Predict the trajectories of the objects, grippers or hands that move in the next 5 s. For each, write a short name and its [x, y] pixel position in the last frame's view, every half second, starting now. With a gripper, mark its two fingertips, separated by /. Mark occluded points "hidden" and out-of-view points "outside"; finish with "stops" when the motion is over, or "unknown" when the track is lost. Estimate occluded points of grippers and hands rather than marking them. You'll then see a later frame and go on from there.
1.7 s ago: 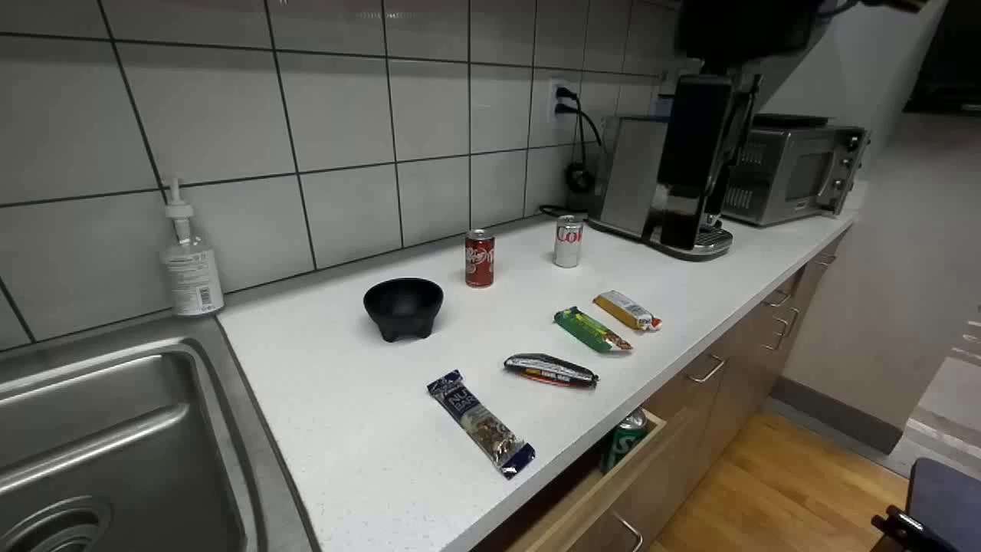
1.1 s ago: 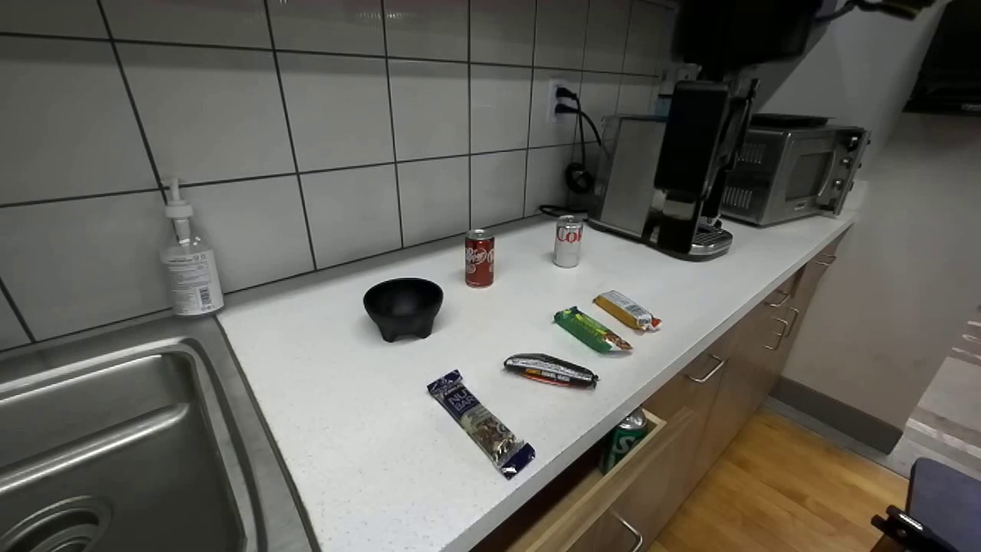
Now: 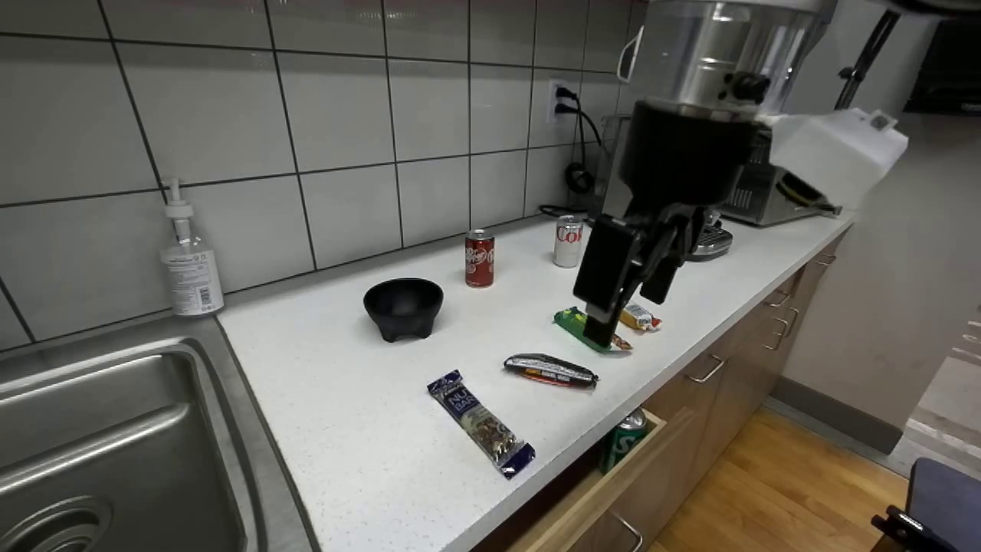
gripper: [646, 295]/[601, 336] [641, 347]/[580, 385] [647, 387]/[581, 424] [648, 425]/[585, 466] [629, 446]/[572, 488] [614, 461]/[566, 509] [604, 464]/[563, 517] [598, 467]/[560, 522] [593, 464]/[551, 513] [593, 473]/[549, 519] [605, 483]/[565, 530]

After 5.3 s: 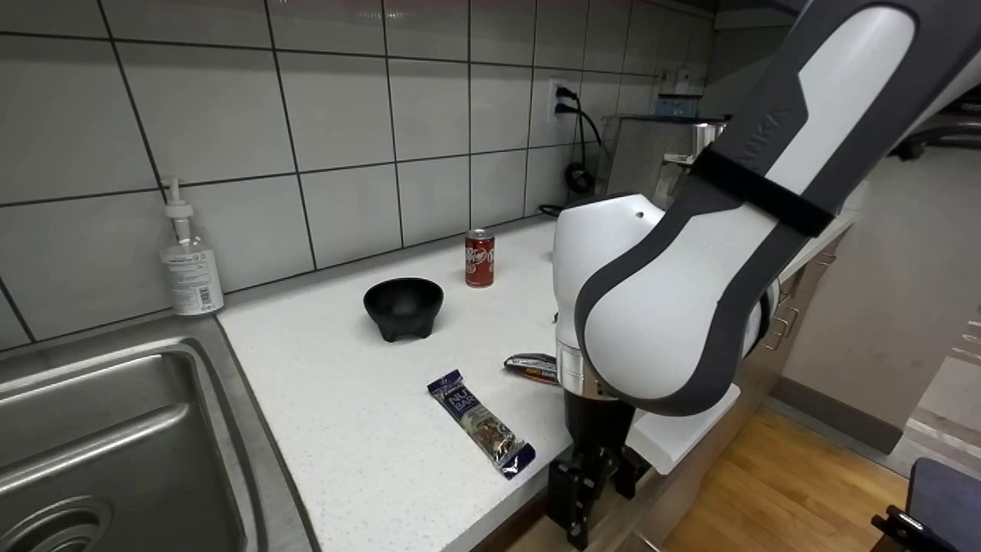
wooden drawer: [595, 498] [605, 503] [609, 504] [610, 504] [610, 504] [610, 504] [611, 505] [612, 506] [617, 508] [628, 512] [639, 516]
gripper: [621, 494]/[581, 543] [644, 509]/outside [687, 524]/outside [714, 541]/outside [683, 502]/outside [658, 501]/outside [642, 515]/outside [638, 522]/outside [648, 531]/outside outside outside

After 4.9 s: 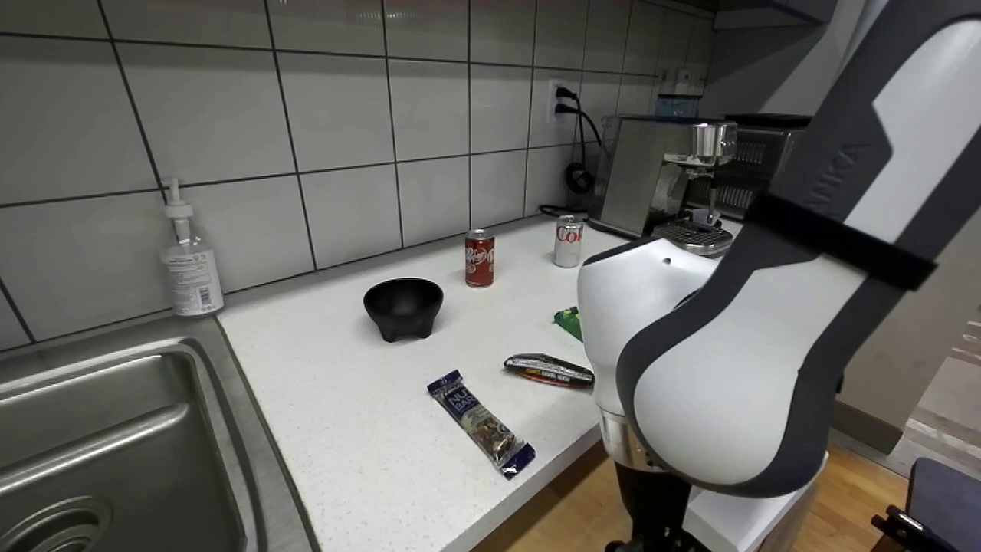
gripper: outside outside outside outside [713, 506]/outside [680, 481]/[623, 534] [645, 444]/[589, 494] [618, 424]/[566, 475] [574, 412]/[521, 461] [538, 412]/[479, 454] [518, 410]/[457, 446]

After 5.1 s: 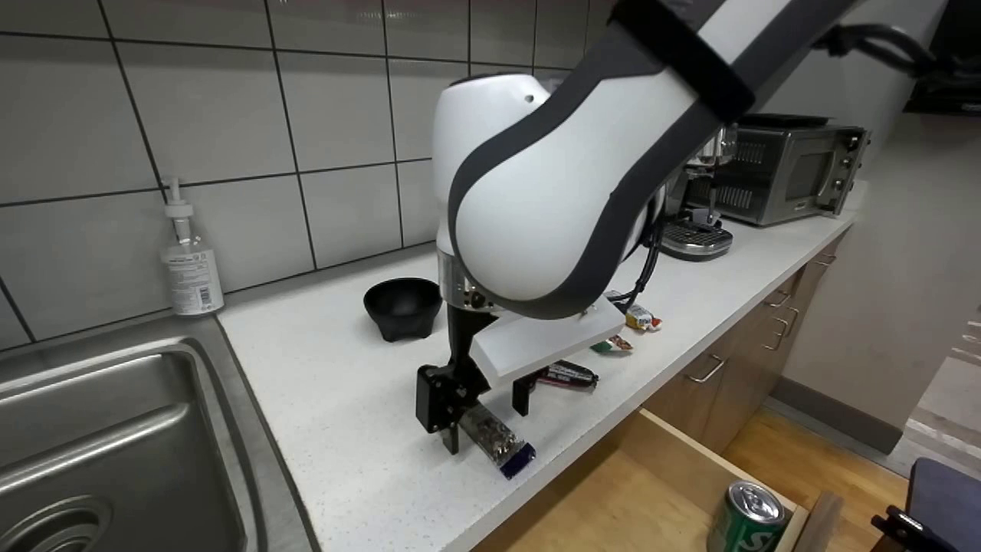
blue-wrapped nut bar: [480, 423] [480, 423] [483, 425] [481, 423] [477, 414] [507, 429] [562, 468] hidden hidden hidden hidden
gripper: [516, 410]/[455, 446] [511, 403]/[454, 434] [497, 416]/[476, 428] [494, 415]/[476, 425] [488, 405]/[470, 415] [516, 416]/[498, 427] [575, 453]/[557, 466] [639, 503]/[620, 519] outside [670, 539]/outside [652, 478]/[632, 491]

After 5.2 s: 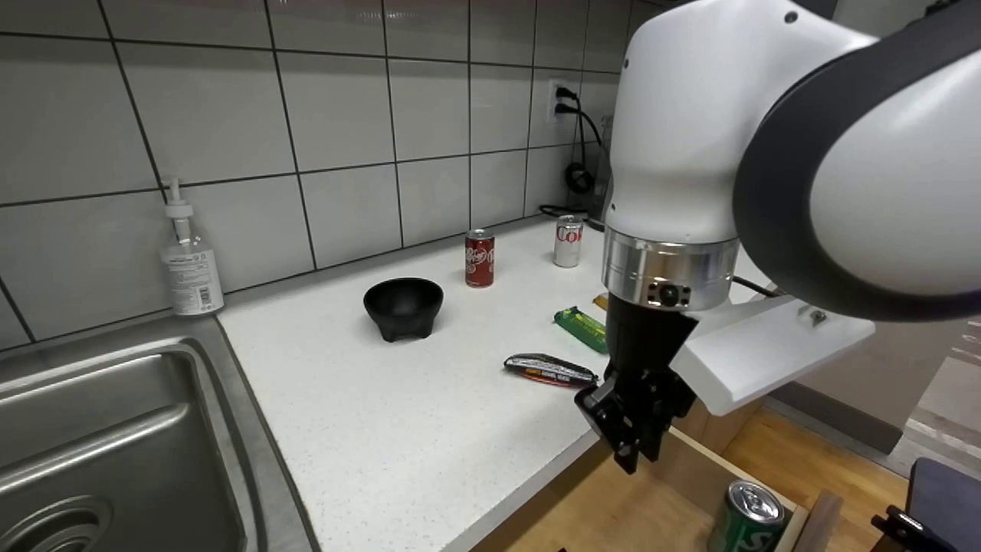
gripper: [644, 451]/[624, 464] [634, 414]/[621, 426] [646, 384]/[627, 422] [641, 372]/[631, 417] [640, 372]/[631, 417] [640, 372]/[631, 417] [631, 367]/[620, 411] [616, 370]/[607, 415] [592, 365]/[581, 409] [573, 354]/[560, 393] [555, 348]/[542, 386]

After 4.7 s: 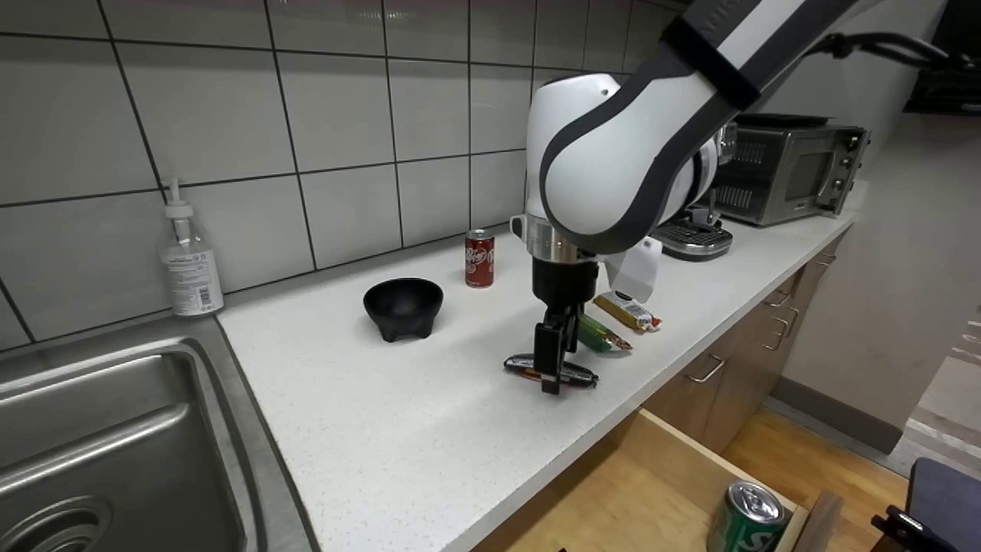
dark-wrapped candy bar: [550, 371] [550, 371] [552, 370] [553, 365] [555, 362] [557, 353] [568, 346] [590, 360] [626, 386] [666, 416] [688, 446]
gripper: [567, 351]/[554, 390] [551, 347]/[538, 384] [543, 356]/[537, 374] [542, 361]/[540, 367] [544, 360]/[541, 366] [546, 351]/[544, 357] [557, 343]/[555, 349] [577, 355]/[575, 362] [612, 383]/[610, 390] [649, 410]/[646, 417] [672, 439]/[667, 446]

